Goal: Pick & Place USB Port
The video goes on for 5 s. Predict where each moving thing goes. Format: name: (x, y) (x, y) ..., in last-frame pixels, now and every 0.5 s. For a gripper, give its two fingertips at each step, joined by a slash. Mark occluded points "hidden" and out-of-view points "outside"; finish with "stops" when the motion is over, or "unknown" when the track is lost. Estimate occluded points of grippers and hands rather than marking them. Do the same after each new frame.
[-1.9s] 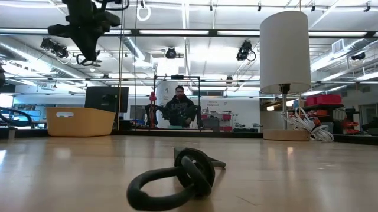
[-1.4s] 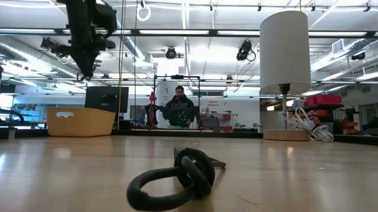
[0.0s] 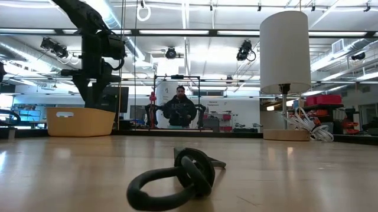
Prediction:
knotted black USB cable: (177, 179) (177, 179) (177, 179) (177, 179) (177, 179) (177, 179) (177, 179) (180, 179) (190, 162) (159, 78) (101, 41)
robot's left gripper: (86, 101)/(96, 102) (81, 102)/(92, 103) (104, 88)/(114, 80) (128, 53)/(140, 36) (128, 36)/(150, 12) (122, 84)/(163, 46) (154, 130)/(208, 86) (189, 176)/(251, 130) (215, 168)/(220, 165) (161, 72)/(163, 70) (101, 39)/(102, 39)

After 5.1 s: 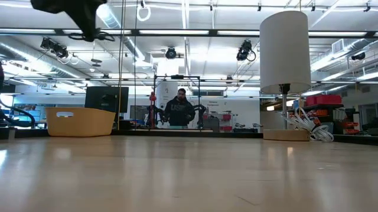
knotted black USB cable: (92, 37) (64, 52) (71, 76) (71, 90) hidden hidden hidden hidden hidden hidden hidden
robot's left gripper: (92, 38)/(93, 38) (63, 53)/(64, 53) (66, 78)/(67, 78) (73, 90)/(73, 90) (71, 101)/(76, 100) (79, 95)/(89, 92) (107, 24)/(109, 13) (108, 34)/(108, 21) (117, 67)/(117, 55) (105, 104)/(105, 95) (104, 105)/(103, 96)
robot's right gripper: outside outside outside outside outside outside outside (237, 22)/(239, 27) (253, 82)/(255, 87) (272, 111)/(275, 116) (272, 110)/(274, 114)

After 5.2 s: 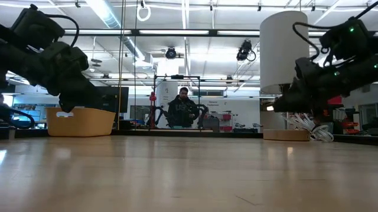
robot's left gripper: (104, 105)/(103, 96) (107, 67)/(104, 55) (104, 51)/(99, 38) (97, 43)/(88, 28) (95, 42)/(85, 25) (94, 45)/(84, 32) (94, 51)/(84, 37) stops
robot's right gripper: (272, 108)/(274, 112) (282, 44)/(281, 50) (306, 7)/(303, 15) (300, 18)/(298, 24) (291, 57)/(289, 62) stops

